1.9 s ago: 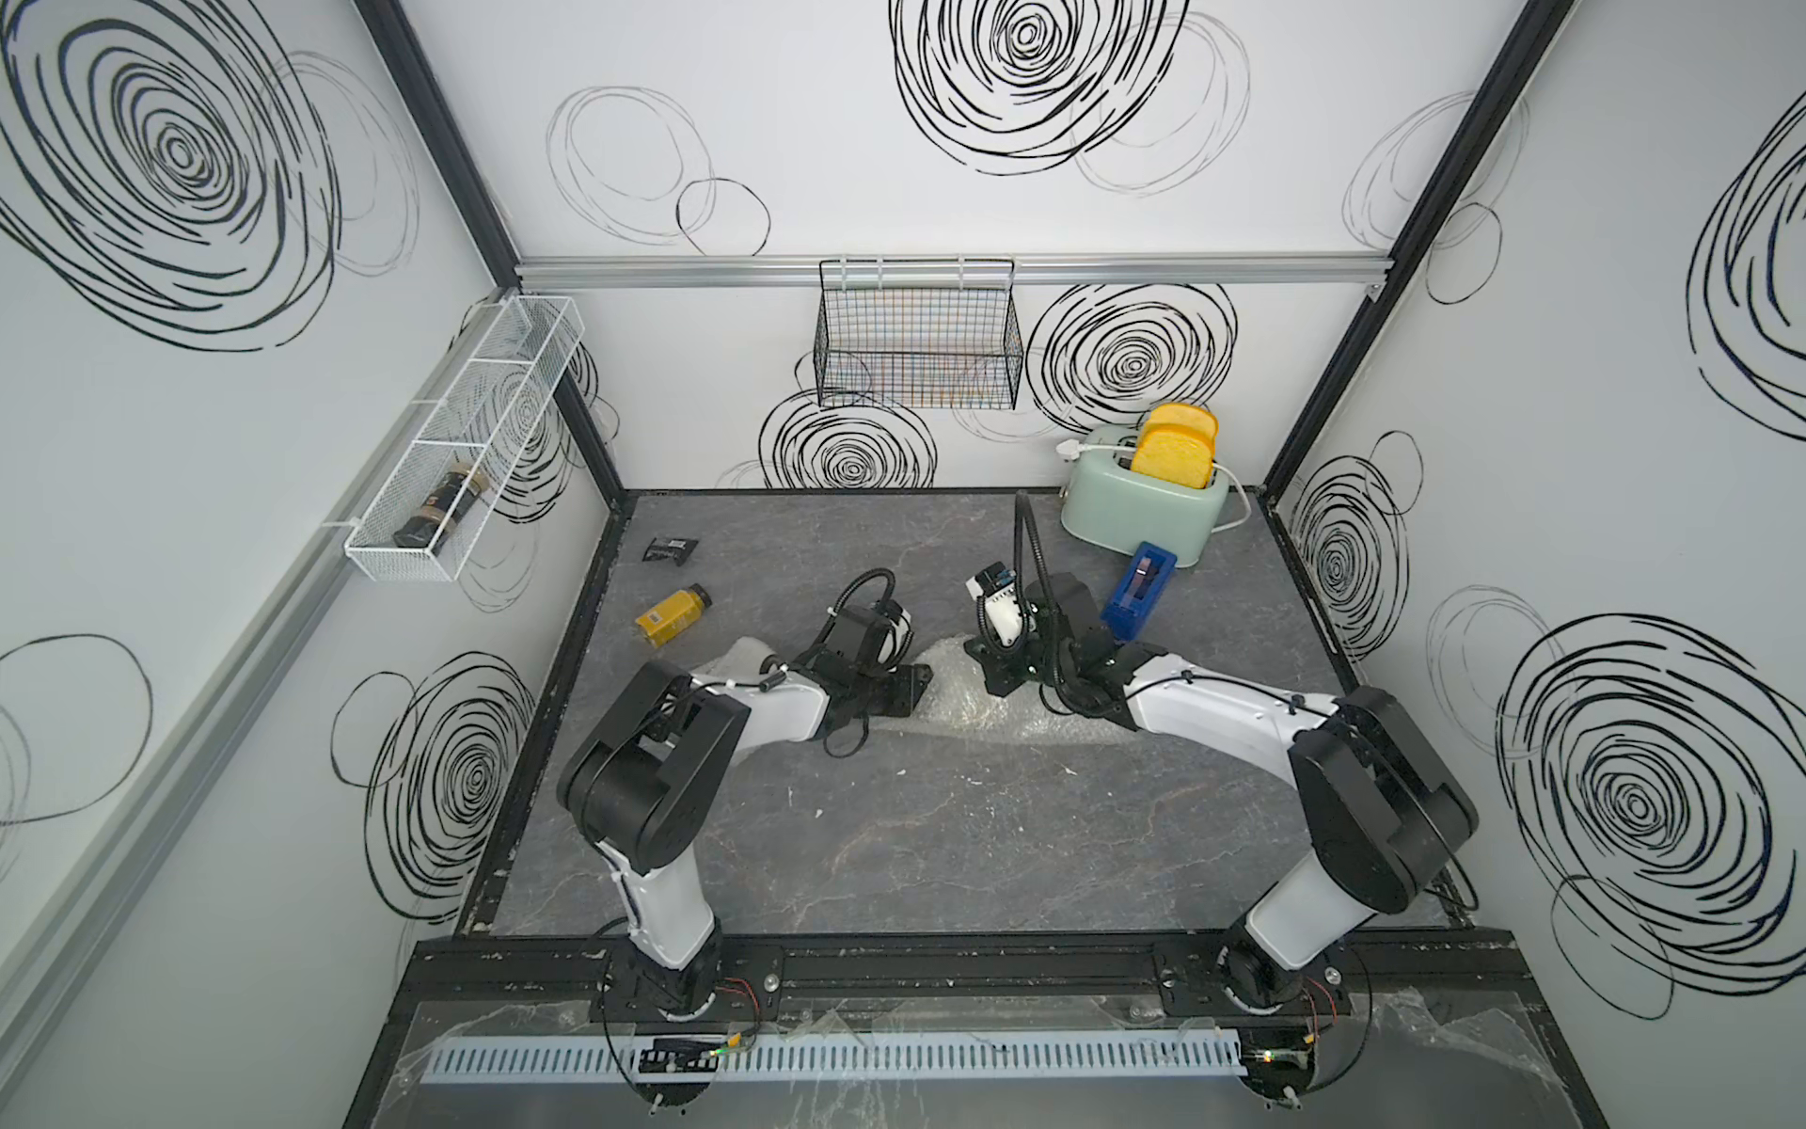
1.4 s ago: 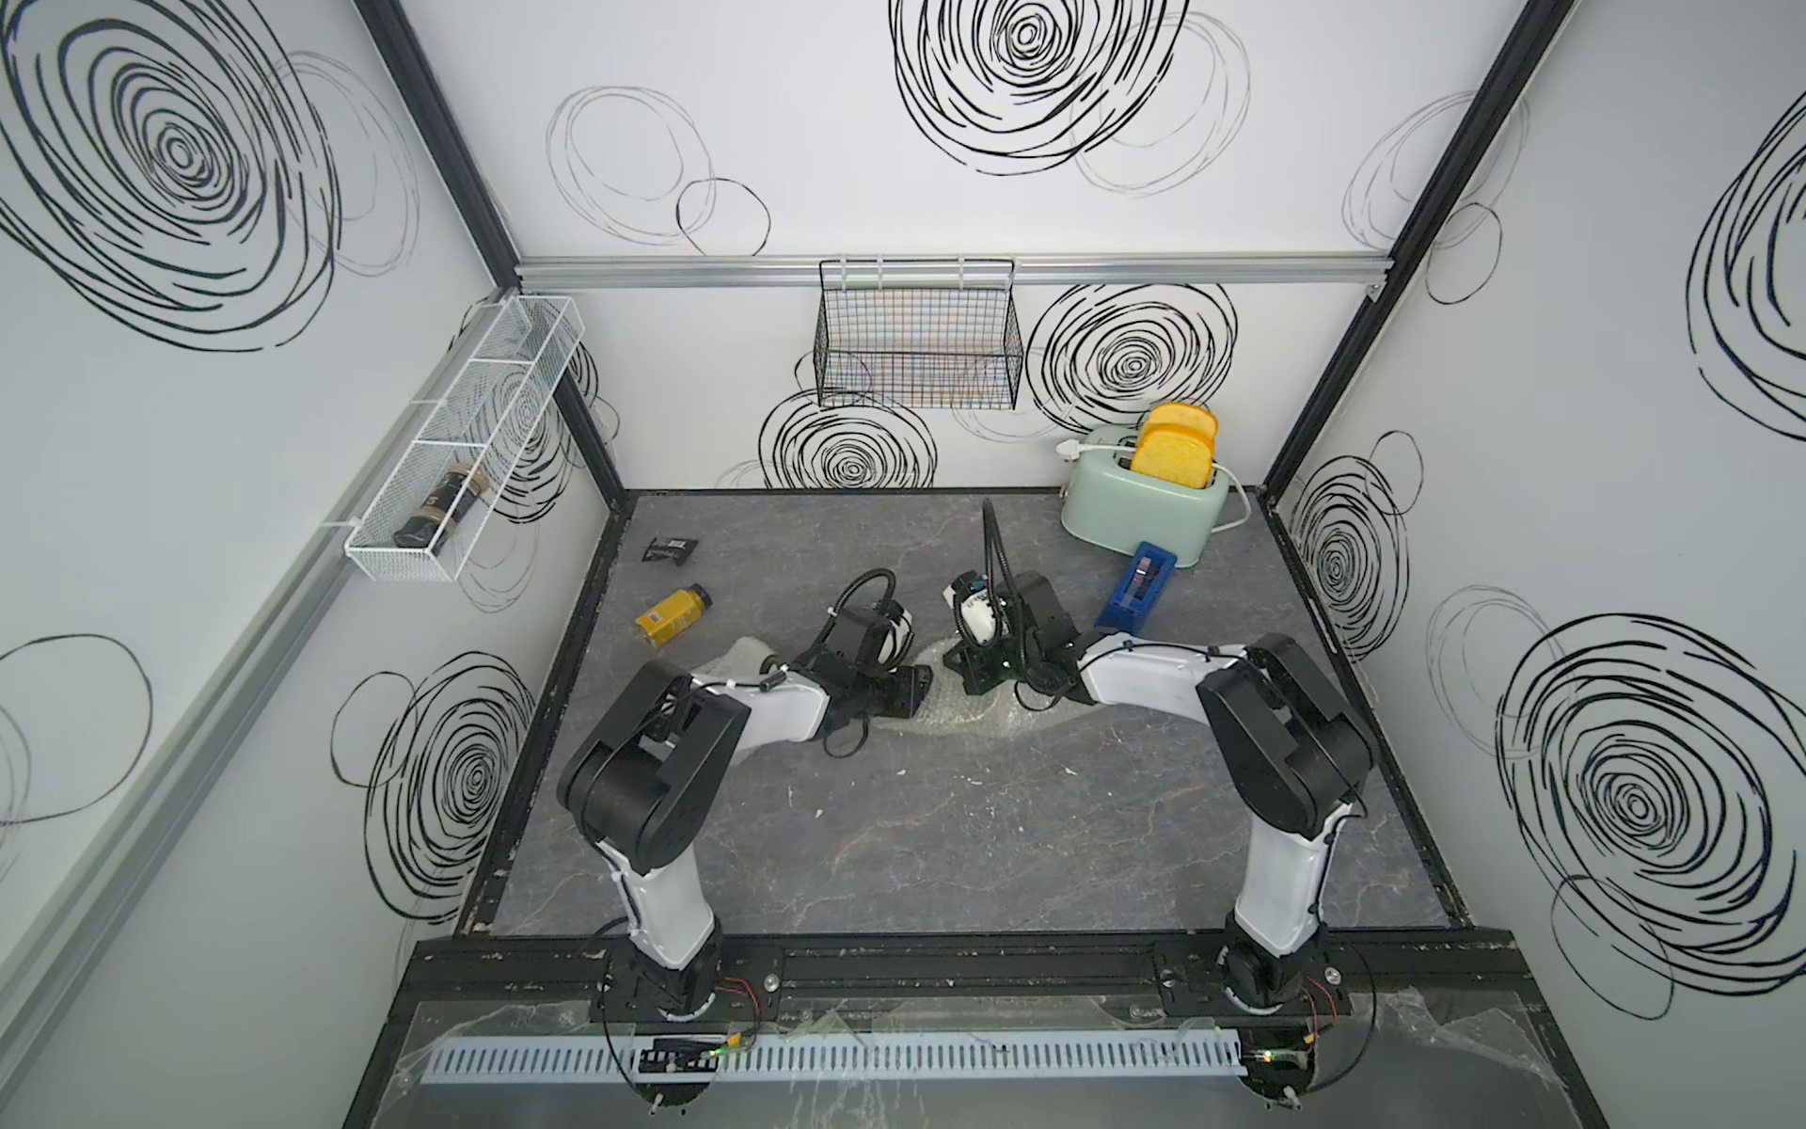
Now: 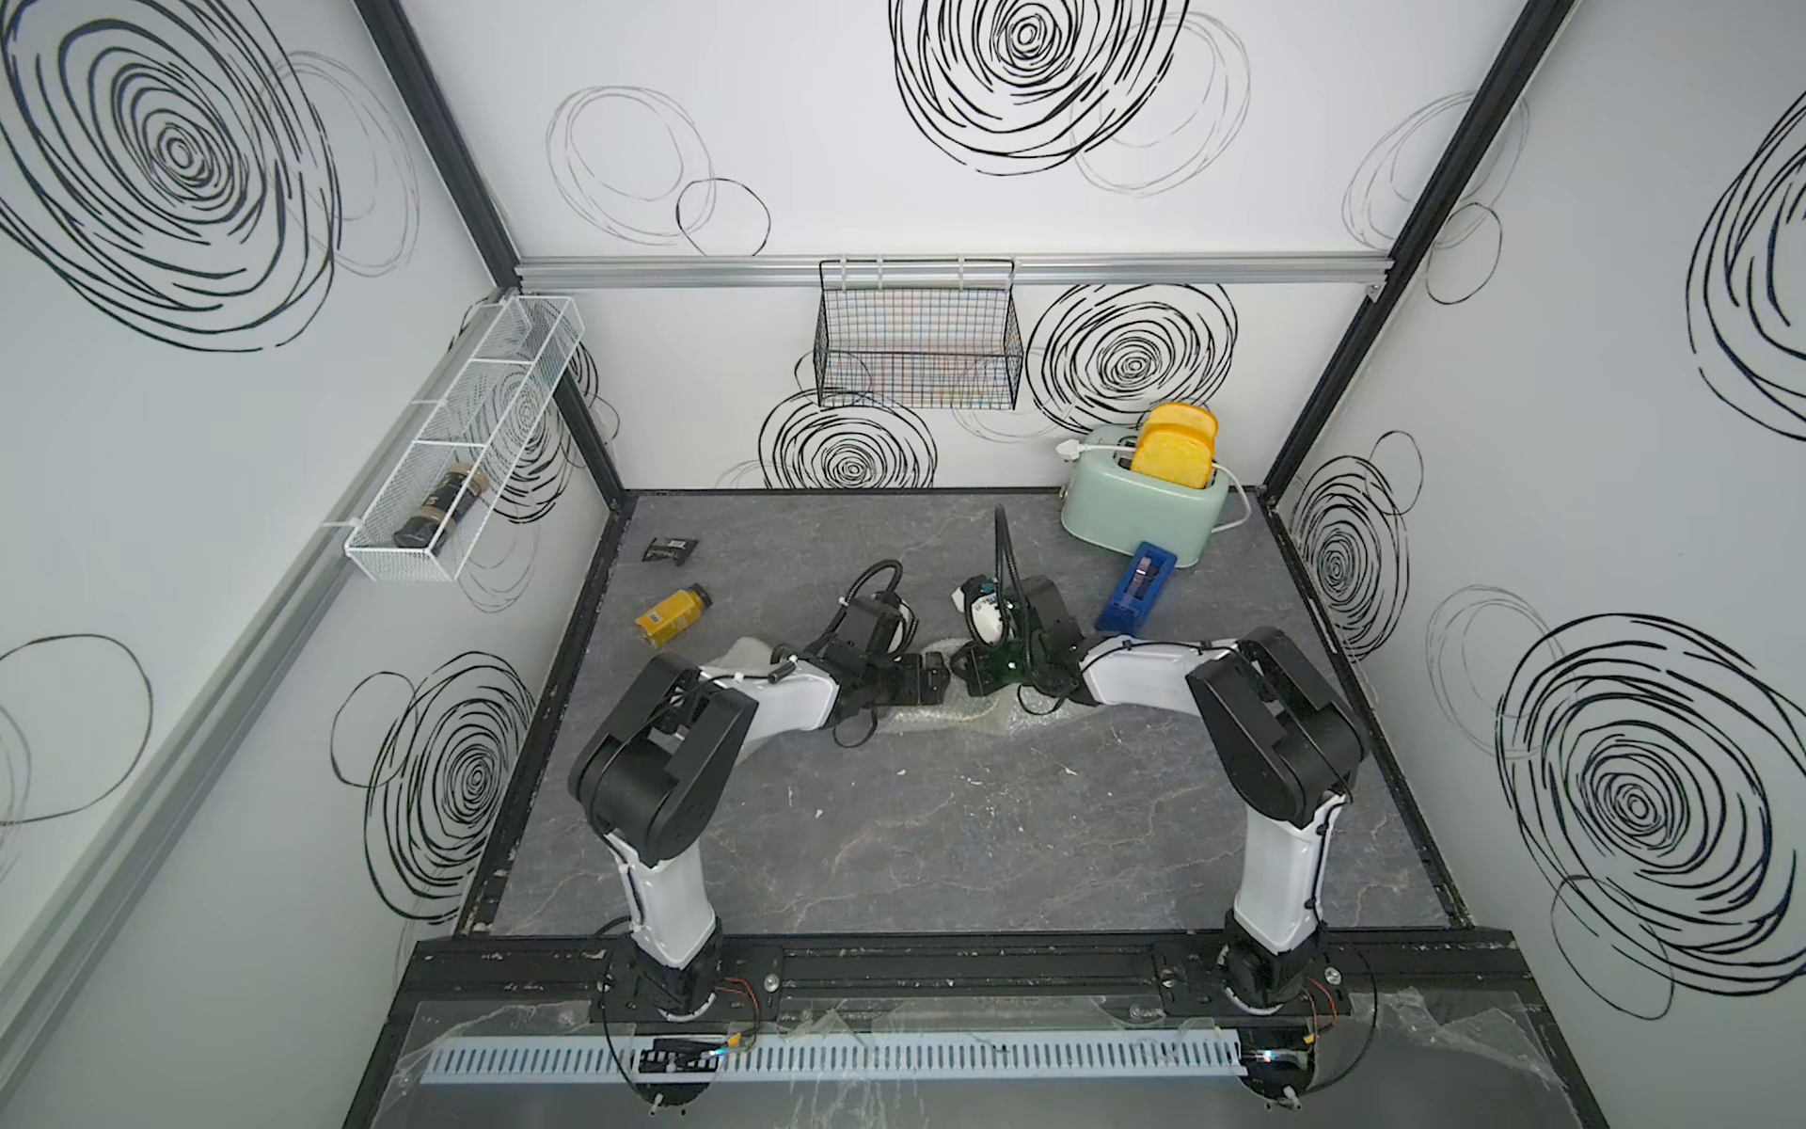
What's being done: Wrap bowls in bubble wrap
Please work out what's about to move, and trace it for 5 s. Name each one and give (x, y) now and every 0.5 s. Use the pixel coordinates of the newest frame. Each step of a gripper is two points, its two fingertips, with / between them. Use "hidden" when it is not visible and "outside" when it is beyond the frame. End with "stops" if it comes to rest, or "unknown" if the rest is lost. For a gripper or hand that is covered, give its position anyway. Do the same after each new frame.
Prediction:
clear bubble wrap sheet: (979, 689) (979, 686) (979, 686) (980, 685) (978, 683) (959, 683) stops
right gripper: (951, 666)/(954, 655) (979, 638)/(982, 627) (1094, 696)/(1096, 678) (1082, 691)/(1089, 680) (1073, 689)/(1075, 680) (1003, 690)/(1006, 680) (934, 692)/(937, 680) (931, 695)/(933, 684) (926, 703)/(928, 692) (979, 649)/(985, 638) (934, 680)/(940, 669)

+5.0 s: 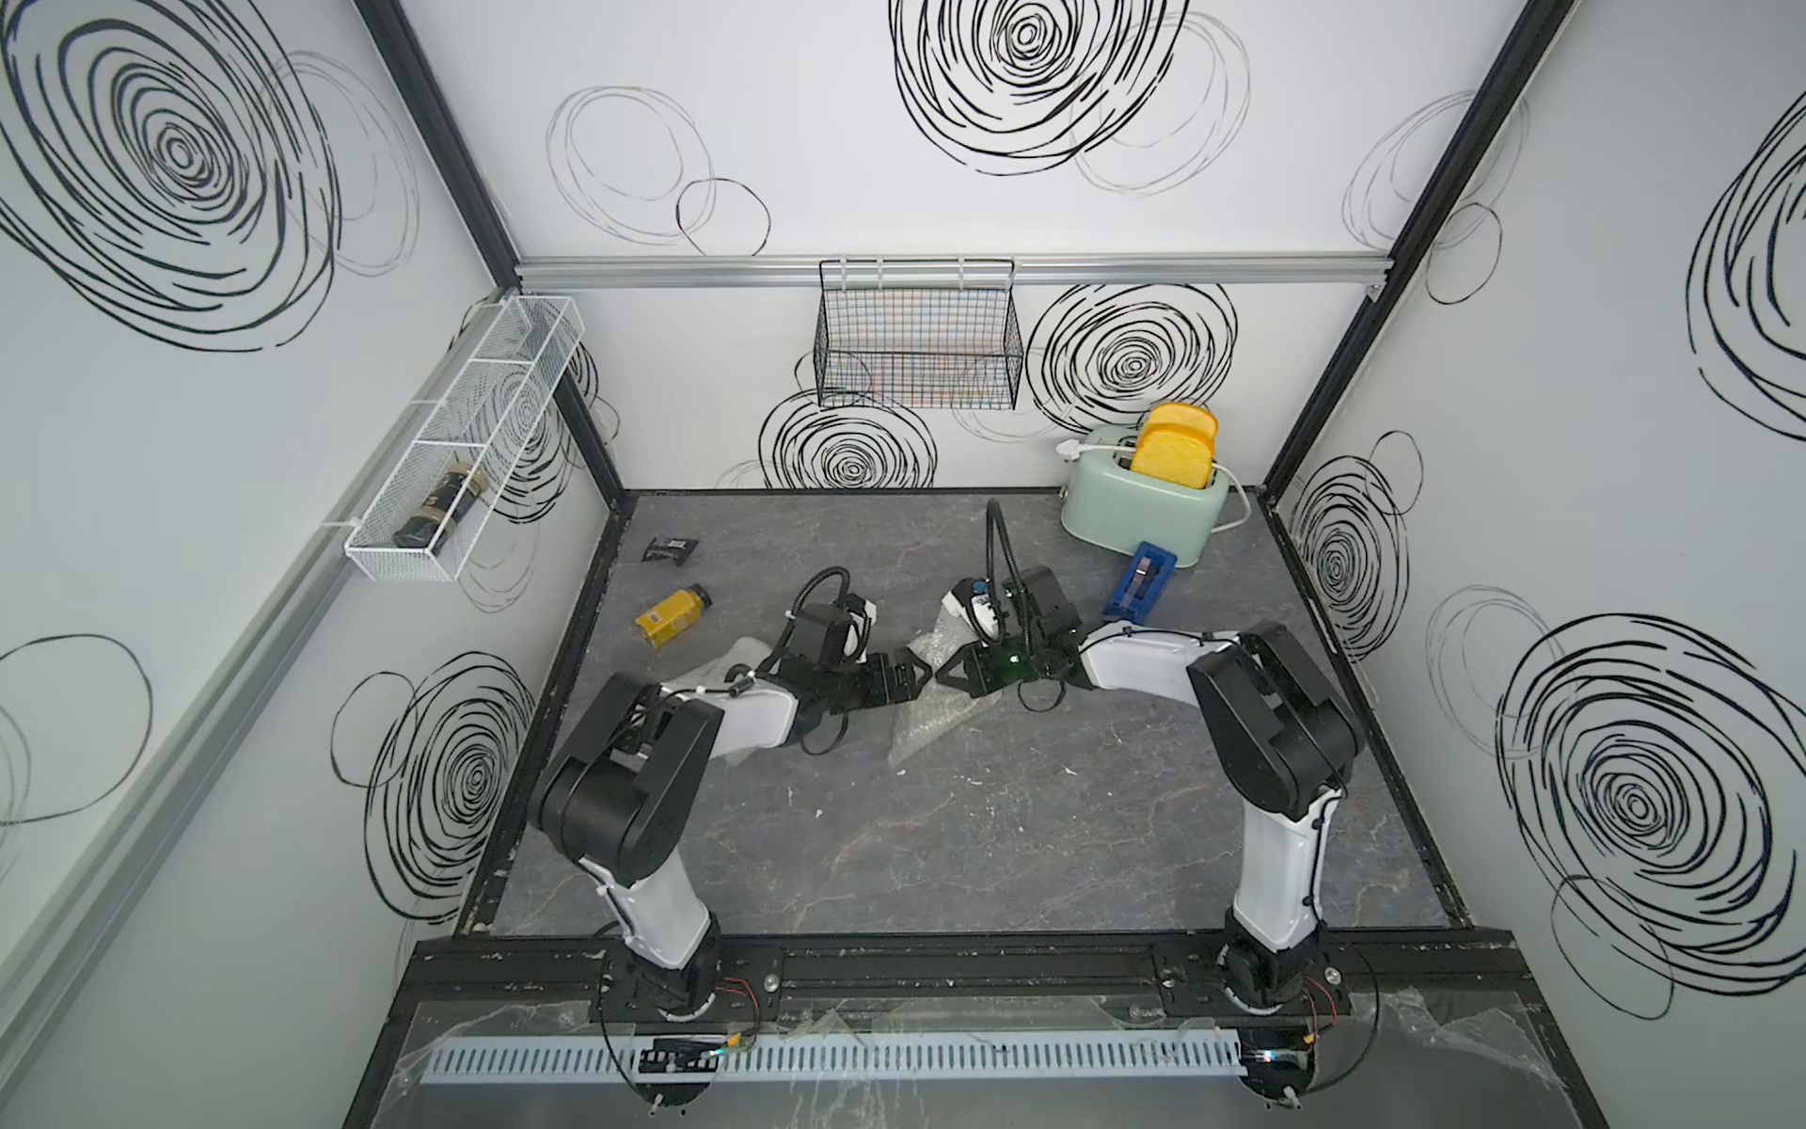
strip of clear tape: (1137, 587) (1137, 587) hidden hidden (1137, 587) (1137, 587) (1137, 587) (1134, 587) (1123, 590) (1109, 629) (1106, 638)
right gripper: (934, 680)/(940, 669) (932, 680)/(938, 669) (993, 633)/(995, 619) (1091, 573)/(1090, 557) (1137, 586)/(1140, 574) (1129, 598)/(1134, 584) (1129, 597)/(1133, 586) (1126, 590)/(1129, 581) (1115, 593)/(1118, 584) (1101, 644)/(1103, 635) (1101, 646)/(1103, 638)

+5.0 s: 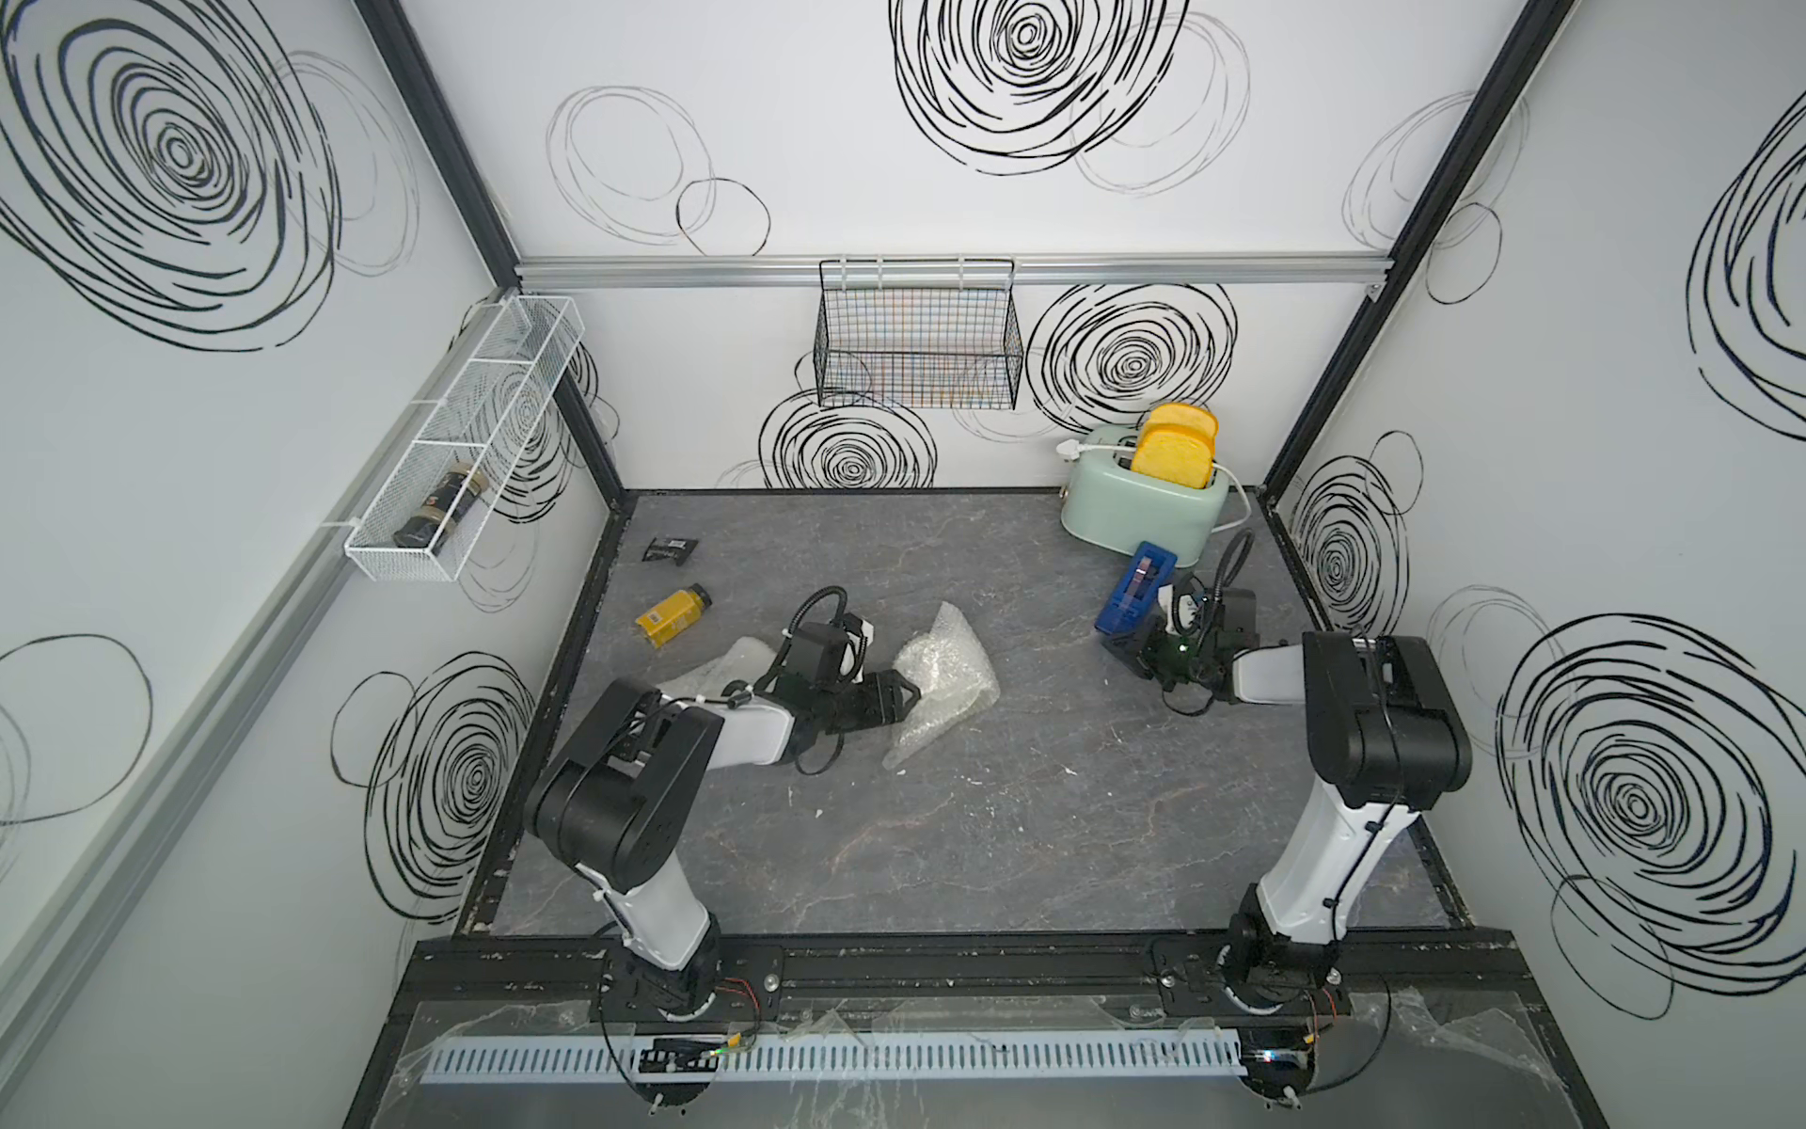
strip of clear tape: (1106, 638) (1086, 663) (1014, 630) (915, 656) (919, 673) stops
left gripper: (911, 675)/(920, 694) (911, 675)/(920, 694) (911, 675)/(920, 695) (911, 677)/(917, 697) (911, 677)/(917, 697) (914, 677)/(920, 695) (908, 664)/(920, 681) (914, 646)/(928, 663) stops
right gripper: (1101, 646)/(1103, 638) (1084, 669)/(1086, 660) (1011, 630)/(1014, 624) (912, 653)/(915, 645) (916, 673)/(919, 665) (925, 682)/(928, 674) stops

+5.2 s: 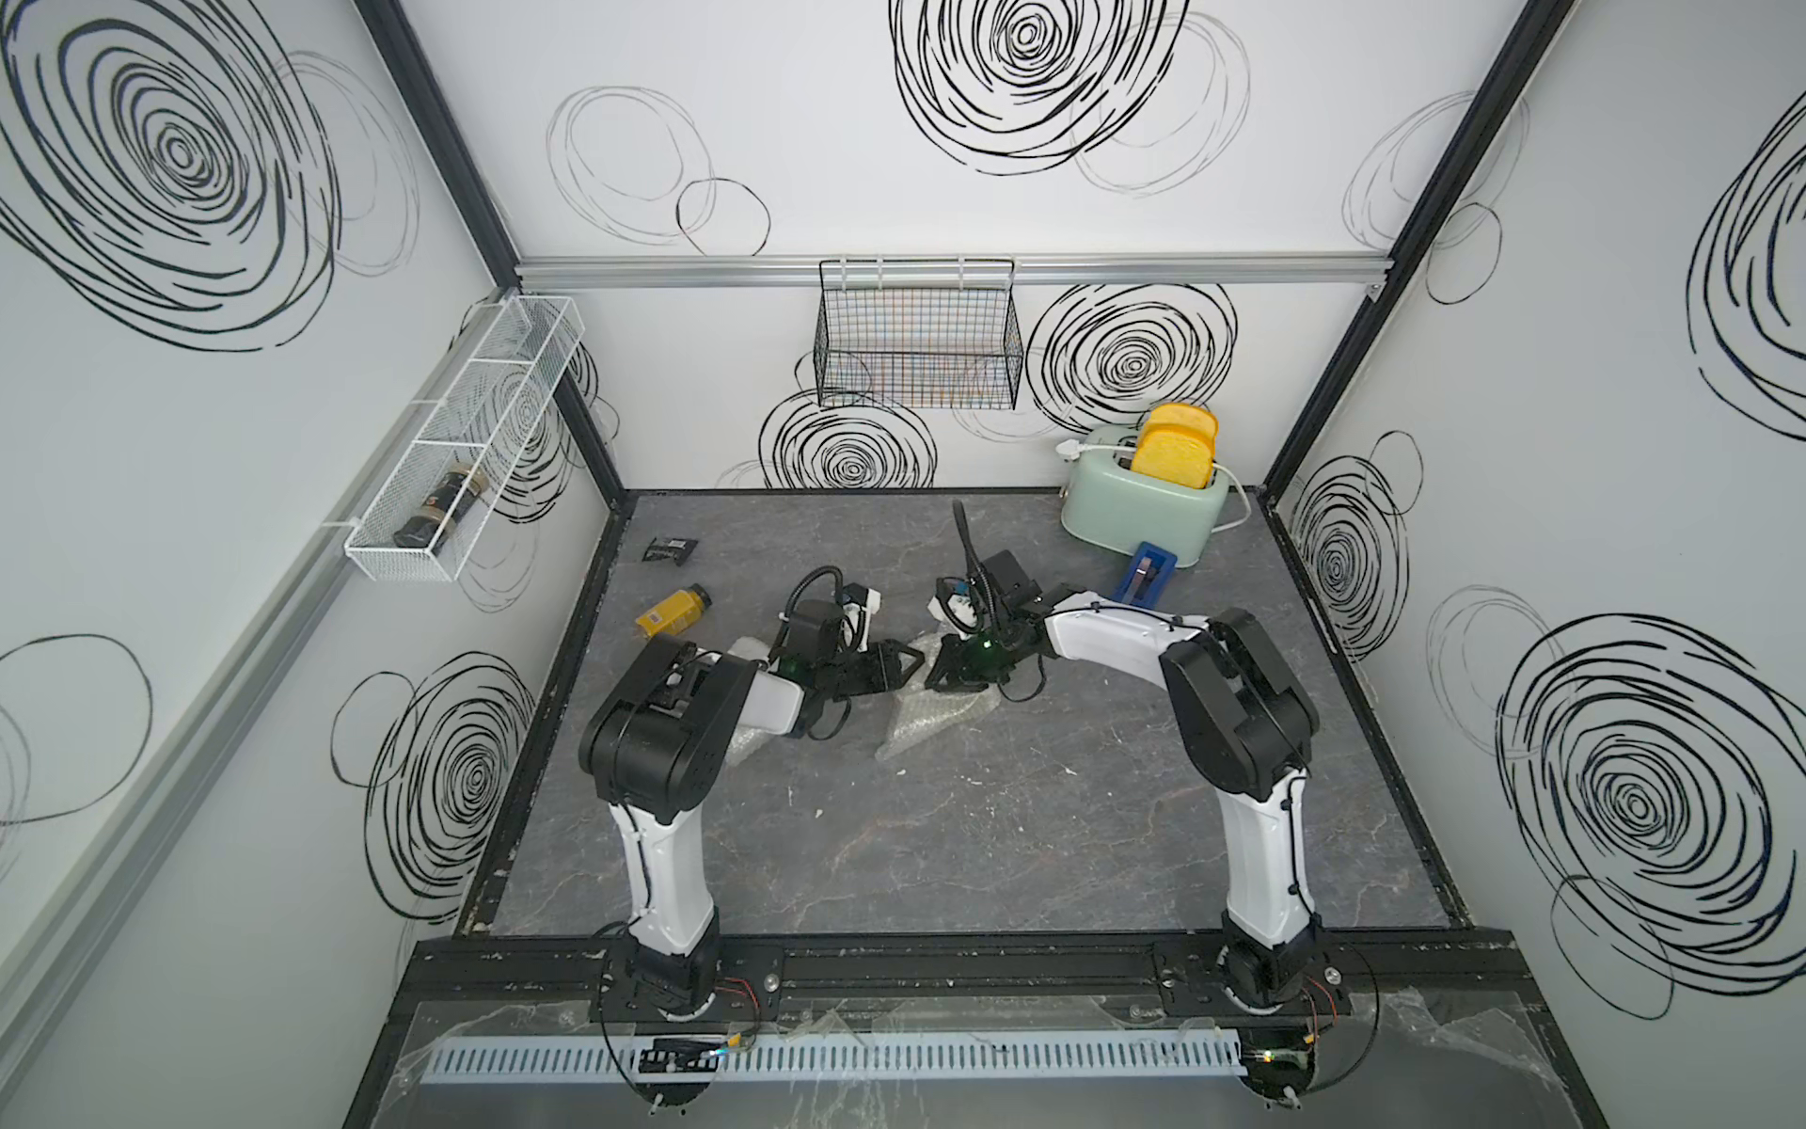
left gripper: (914, 646)/(926, 658) (915, 646)/(926, 658) (917, 646)/(928, 658) (911, 634)/(926, 648) (905, 619)/(923, 632) (849, 627)/(894, 638) (744, 669)/(821, 672) (691, 672)/(765, 671) (686, 652)/(755, 654) (691, 632)/(762, 638) (688, 627)/(759, 632)
right gripper: (926, 689)/(931, 675) (926, 683)/(932, 669) (928, 680)/(934, 666) (928, 680)/(934, 666) (932, 659)/(938, 645) (1011, 653)/(999, 624) (1119, 706)/(1103, 655) (1172, 728)/(1172, 673) (1179, 710)/(1184, 656) (1163, 683)/(1168, 629) (1163, 683)/(1168, 629)

